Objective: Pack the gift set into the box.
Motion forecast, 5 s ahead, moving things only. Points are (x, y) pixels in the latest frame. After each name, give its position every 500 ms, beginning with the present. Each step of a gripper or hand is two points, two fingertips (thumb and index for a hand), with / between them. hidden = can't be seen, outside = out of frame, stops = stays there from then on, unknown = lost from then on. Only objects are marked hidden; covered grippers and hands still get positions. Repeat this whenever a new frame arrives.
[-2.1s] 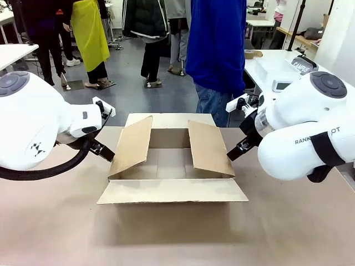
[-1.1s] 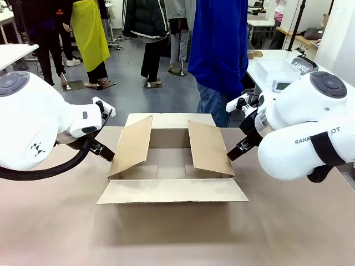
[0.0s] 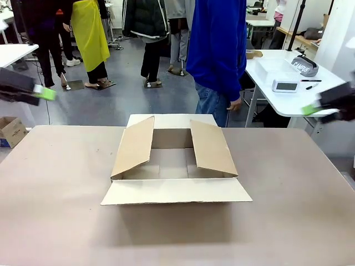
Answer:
hand on the left: (227, 109)/(235, 110) (251, 98)/(257, 98) (274, 87)/(280, 86) (293, 78)/(298, 76) outside (290, 63)/(298, 59) (285, 71)/(291, 69) outside outside outside outside
robot's left gripper: (59, 99)/(44, 101) outside outside outside/(6, 126) (108, 103)/(93, 117) (102, 101)/(87, 115) (152, 115)/(127, 120) (166, 113)/(139, 116) (166, 122)/(138, 123) (156, 142)/(129, 137) (155, 143)/(128, 139)
robot's right gripper: (314, 122)/(297, 114) outside outside outside (260, 129)/(236, 121) (255, 138)/(232, 131) (236, 141)/(210, 131) (229, 150)/(201, 140) stops

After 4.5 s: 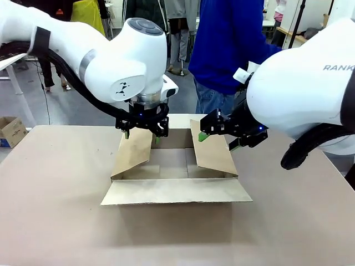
robot's left gripper: (156, 142)/(129, 137) (155, 143)/(128, 139) (144, 133)/(116, 130) (123, 122)/(93, 121) (106, 125)/(77, 130) (99, 136)/(73, 145) (102, 133)/(75, 142) stops
robot's right gripper: (229, 149)/(201, 138) (229, 149)/(201, 138) (229, 149)/(201, 138) (229, 149)/(201, 138) (229, 149)/(201, 138) (229, 149)/(201, 139) (229, 149)/(201, 139) (231, 147)/(203, 139) (219, 132)/(190, 135) (217, 139)/(189, 146) (212, 147)/(186, 157)

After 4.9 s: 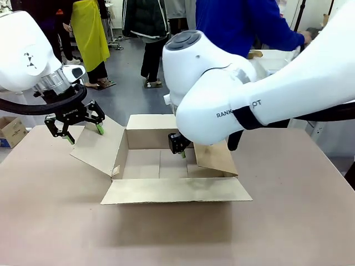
white plastic basket: (277, 71) hidden hidden hidden hidden hidden (237, 75) (232, 79) (228, 81) (220, 81) (201, 80)
gray zippered pencil pouch: hidden hidden hidden hidden hidden hidden (241, 72) (235, 75) (230, 77) (224, 78) (208, 76)
white digital clock: hidden hidden hidden hidden hidden hidden (225, 75) (214, 78) (205, 80) (196, 77) (174, 73)
hand on the left: (307, 45)/(312, 41) (280, 55)/(286, 52) (281, 58)/(287, 53) outside outside outside (224, 74)/(221, 79) (209, 73)/(209, 79) (198, 71)/(200, 78) (190, 67)/(187, 73) (169, 62)/(164, 66)
hand on the right: outside outside outside outside outside outside (248, 58)/(252, 63) (247, 64)/(252, 68) (247, 66)/(252, 71) (245, 70)/(250, 75) (235, 70)/(242, 76)
robot's right gripper: (210, 144)/(184, 155) (211, 149)/(184, 155) (216, 146)/(189, 152) (220, 145)/(192, 151) (248, 127)/(218, 132) (275, 144)/(244, 142) (276, 152)/(246, 147) stops

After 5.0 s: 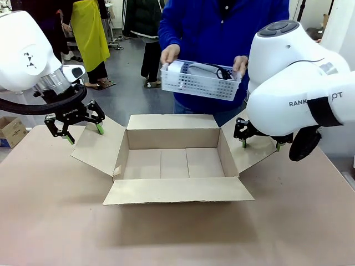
white plastic basket: (201, 80) (184, 125) (174, 153) (174, 155) stops
gray zippered pencil pouch: (208, 76) (193, 120) (184, 148) (184, 152) (184, 157) stops
white digital clock: (174, 73) (154, 117) (142, 146) (142, 151) (142, 156) (142, 156) (142, 156) (142, 156) (142, 156) hidden hidden
black pen: hidden hidden (155, 156) (156, 160) (156, 165) (156, 165) (156, 165) (156, 165) (156, 165) hidden hidden
hand on the left: (169, 62)/(164, 66) (148, 104)/(140, 112) (135, 130)/(126, 140) outside outside outside outside outside (107, 106)/(116, 117) (138, 117)/(141, 139) (136, 142)/(136, 138)
hand on the right: (235, 70)/(242, 76) (221, 103)/(230, 117) (214, 123)/(223, 139) (216, 123)/(222, 134) (217, 123)/(221, 129) (217, 123)/(221, 129) (216, 123)/(221, 129) (216, 123)/(220, 129) (263, 108)/(259, 119) (210, 118)/(207, 135) (212, 131)/(216, 135)
robot's left gripper: (102, 133)/(75, 142) (102, 133)/(75, 142) (102, 133)/(75, 142) (102, 133)/(75, 142) (102, 133)/(75, 142) (102, 133)/(75, 142) (63, 63)/(46, 85) (8, 90)/(23, 121) (3, 75)/(16, 106) (6, 79)/(17, 110) (6, 79)/(17, 110)
robot's right gripper: (277, 149)/(246, 145) (277, 149)/(246, 145) (277, 149)/(246, 145) (277, 149)/(246, 145) (277, 149)/(246, 145) (277, 149)/(246, 145) (306, 113)/(275, 98) outside/(354, 131) (354, 146)/(330, 117) outside/(334, 118) outside/(334, 118)

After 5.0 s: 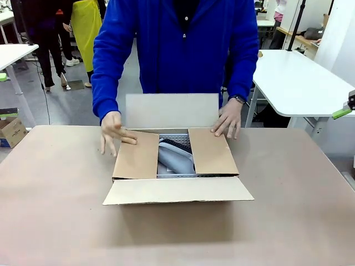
brown cardboard box: (176, 160) (176, 163) (176, 163) (174, 173) (169, 171) stops
hand on the left: (136, 142)/(136, 138) (95, 162)/(105, 193) (135, 162)/(125, 181) (146, 129)/(126, 138) (152, 126)/(131, 135) (156, 132)/(130, 144) stops
hand on the right: (212, 131)/(216, 135) (209, 131)/(220, 131) (170, 130)/(182, 131) (199, 147)/(210, 155) (196, 142)/(210, 156) (191, 135)/(208, 149) stops
robot's left gripper: (6, 79)/(17, 110) (6, 79)/(17, 110) (6, 79)/(17, 110) (6, 79)/(17, 110) (6, 79)/(17, 110) (6, 79)/(17, 110) (69, 93)/(76, 114) (117, 121)/(120, 120) (122, 125)/(125, 118) (134, 160)/(141, 139) (136, 164)/(144, 143)
robot's right gripper: outside/(334, 118) outside/(334, 118) outside/(334, 118) outside/(334, 118) outside/(334, 118) outside/(334, 118) (277, 128)/(252, 115) (210, 135)/(191, 132) (184, 135)/(173, 141) (182, 135)/(184, 150) (188, 146)/(190, 163)

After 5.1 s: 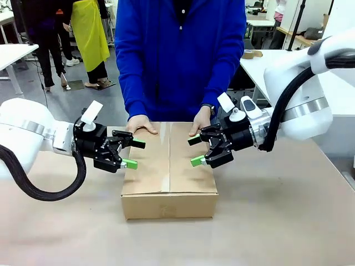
brown tape roll: (248, 54) (248, 54) (248, 54) (248, 54) (248, 54) (248, 54) (248, 54) (248, 55) (241, 63) (226, 83) (191, 91)
hand on the left: (156, 132)/(130, 144) (156, 132)/(130, 144) (156, 132)/(130, 144) (155, 132)/(131, 142) (152, 130)/(131, 139) (171, 123)/(160, 132) (190, 120)/(189, 127) (198, 114)/(206, 116) (213, 102)/(219, 101) (227, 87)/(229, 84) (177, 86)/(183, 87)
hand on the right: (191, 135)/(208, 149) (191, 135)/(208, 149) (191, 135)/(208, 149) (192, 134)/(208, 147) (194, 132)/(207, 143) (208, 118)/(216, 127) (229, 89)/(236, 91) (240, 55)/(248, 51) (235, 59)/(246, 60) (223, 72)/(231, 80) (189, 75)/(190, 89)
robot's left gripper: (138, 166)/(145, 146) (143, 168)/(149, 149) (145, 172)/(150, 153) stops
robot's right gripper: (189, 144)/(191, 162) (188, 152)/(190, 171) stops

